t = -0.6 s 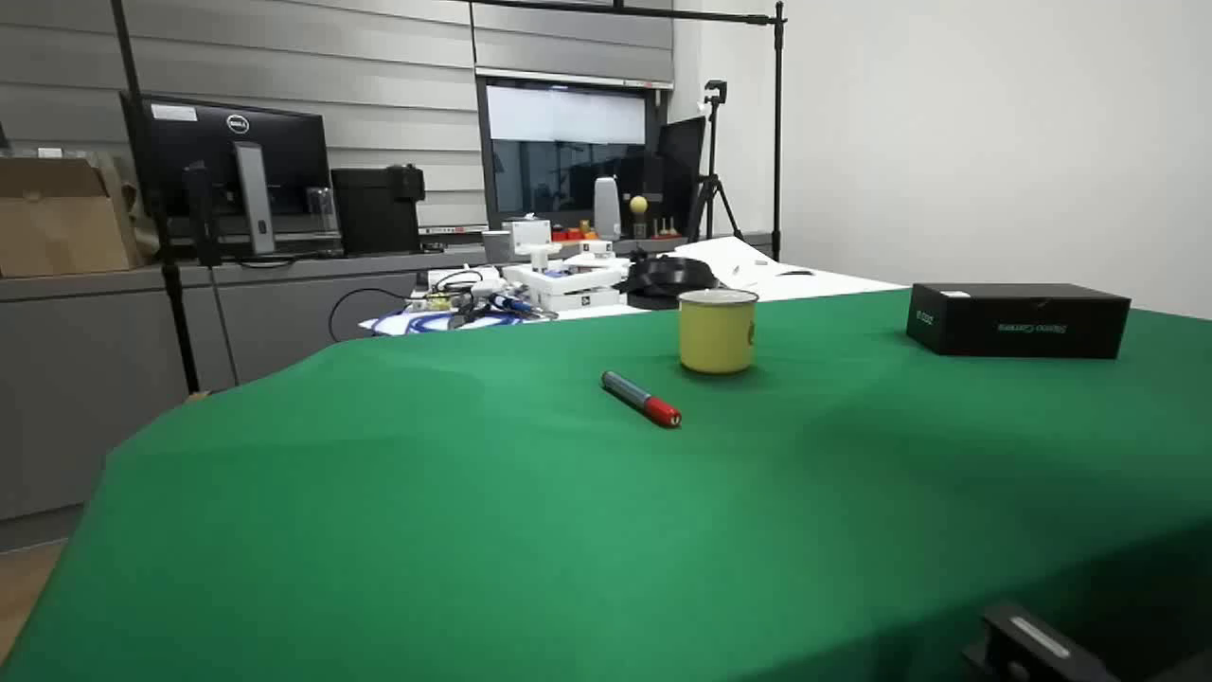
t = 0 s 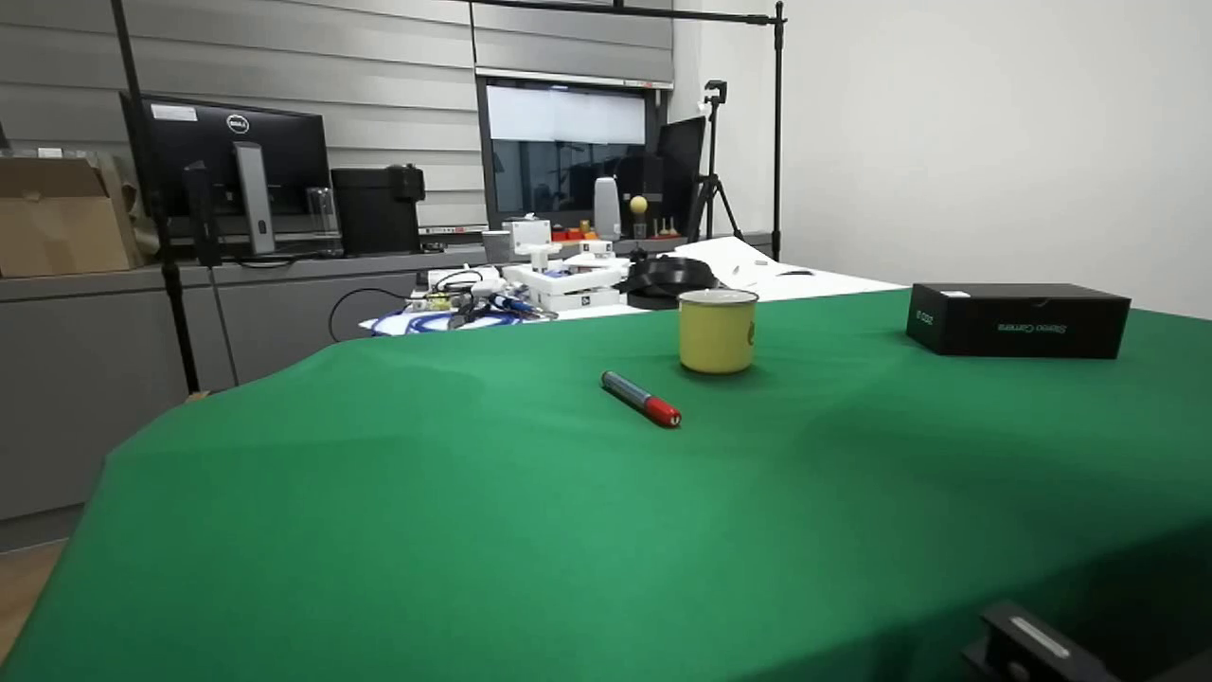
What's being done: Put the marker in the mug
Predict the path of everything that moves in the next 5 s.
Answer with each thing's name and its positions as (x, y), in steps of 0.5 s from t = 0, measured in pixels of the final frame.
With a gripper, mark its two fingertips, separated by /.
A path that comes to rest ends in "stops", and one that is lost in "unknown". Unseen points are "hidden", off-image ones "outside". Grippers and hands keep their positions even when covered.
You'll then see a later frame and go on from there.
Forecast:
gripper: outside outside (793, 87)/(736, 69) (719, 173)/(642, 163) (716, 172)/(639, 162) (710, 187)/(634, 179) (657, 276)/(584, 273) (635, 336)/(562, 337) (643, 360)/(571, 364) (648, 376)/(578, 381) (636, 394)/(601, 397)

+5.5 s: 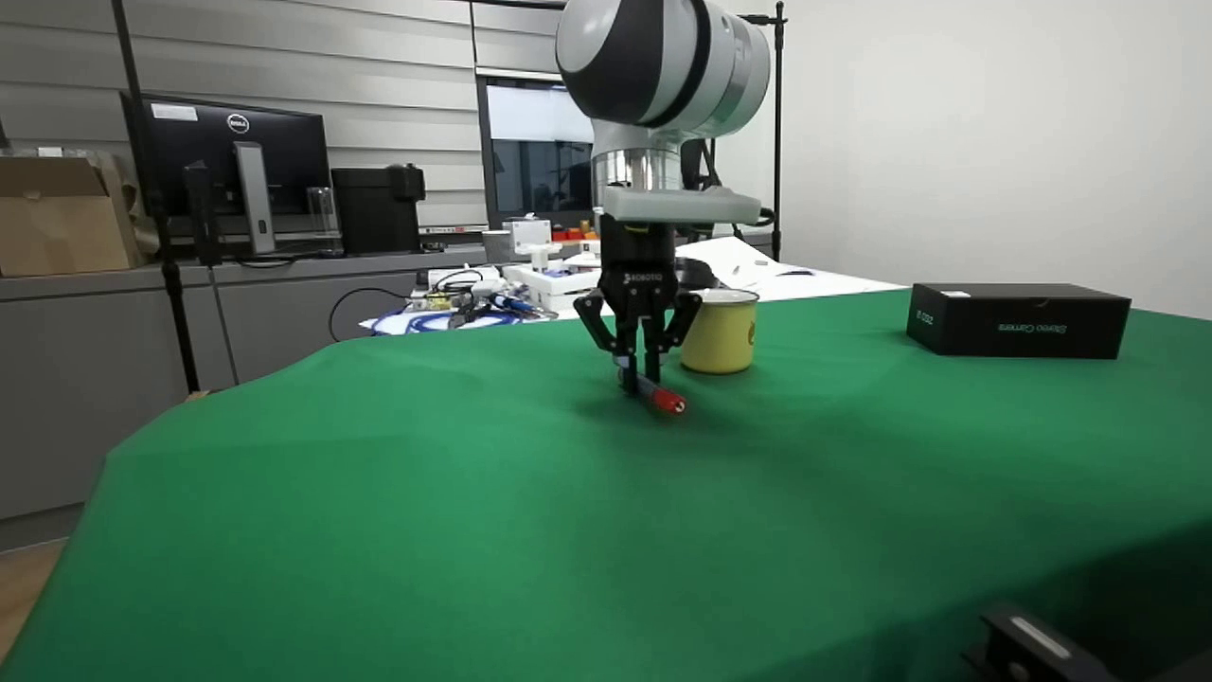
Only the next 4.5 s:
grey marker with red cap: (651, 392) (655, 322) (658, 252) (660, 208) (658, 204) (662, 223) (674, 253) (688, 278) (701, 303) (708, 316)
gripper: (650, 387)/(633, 389) (631, 322)/(612, 321) (661, 258)/(642, 255) (677, 228)/(661, 225) (669, 226)/(657, 223) (672, 245)/(664, 244) (684, 272)/(677, 272) (686, 283)/(673, 283) (690, 218)/(657, 218) (677, 170)/(630, 169)

